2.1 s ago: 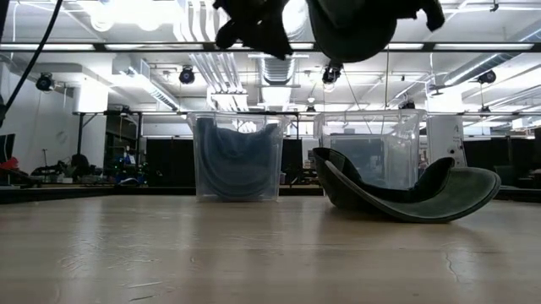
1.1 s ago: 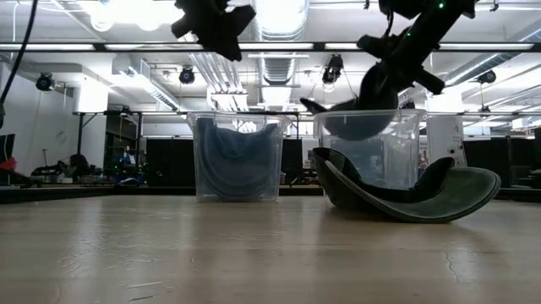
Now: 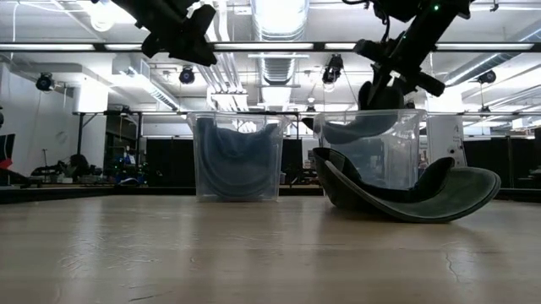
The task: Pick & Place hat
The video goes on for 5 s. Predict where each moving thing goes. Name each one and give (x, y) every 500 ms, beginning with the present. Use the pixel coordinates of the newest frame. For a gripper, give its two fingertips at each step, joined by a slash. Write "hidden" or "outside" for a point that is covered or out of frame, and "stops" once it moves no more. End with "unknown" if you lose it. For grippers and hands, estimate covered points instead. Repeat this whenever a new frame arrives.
dark gray cap: (353, 121) (365, 148) (369, 163) (369, 168) stops
dark green cap: (406, 187) (406, 187) (406, 187) (406, 187) (406, 187) (406, 187) (406, 187) (406, 187) (406, 186) (409, 184) (416, 156)
robot's right gripper: (369, 104)/(377, 108) (381, 94)/(389, 97) (385, 83)/(390, 86) (431, 51)/(433, 57) (490, 75)/(493, 81) (489, 112)/(504, 128) (470, 153)/(492, 171) (451, 169)/(473, 190) (442, 165)/(458, 184) (445, 176)/(446, 177) (455, 146)/(455, 146)

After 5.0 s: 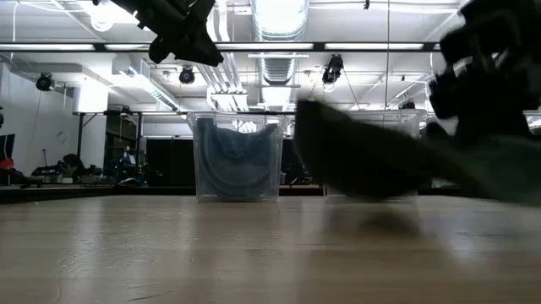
dark green cap: (416, 156) (365, 56) (400, 17) hidden (375, 2) (365, 42) (359, 89) (358, 109) (358, 121) (362, 129) (365, 137)
robot's left gripper: (216, 63)/(220, 60) (215, 65)/(219, 62) (215, 65)/(220, 61) (215, 65)/(220, 61) (215, 65)/(220, 61) (215, 65)/(220, 61) (220, 61)/(224, 57) (222, 29)/(225, 24) (201, 35)/(202, 29) (194, 36)/(196, 30) (195, 37)/(197, 31)
robot's right gripper: (455, 146)/(455, 146) (404, 58)/(404, 58) outside outside outside (399, 41)/(400, 42) (393, 85)/(393, 85) (391, 95)/(392, 95) (387, 97)/(388, 97) (385, 96)/(387, 97) (380, 94)/(392, 100)

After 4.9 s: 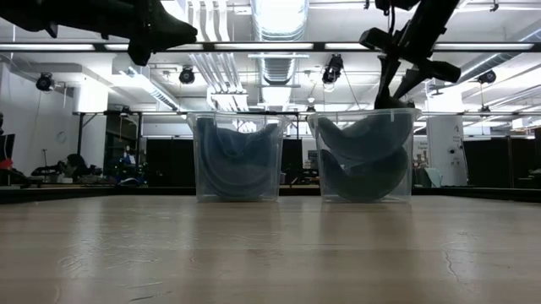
dark green cap: (365, 135) (364, 144) (363, 152) stops
robot's left gripper: (195, 37)/(197, 31) (195, 37)/(197, 31) (195, 40)/(196, 33) (176, 15)/(172, 6) (159, 35)/(155, 27) (146, 57)/(141, 49) (141, 59)/(135, 51) (141, 73)/(135, 66) stops
robot's right gripper: (380, 96)/(391, 101) (395, 80)/(408, 85) (410, 49)/(417, 52) (424, 49)/(429, 55) (429, 76)/(433, 84) (420, 80)/(419, 90) (419, 87)/(417, 96) (416, 94)/(415, 102) stops

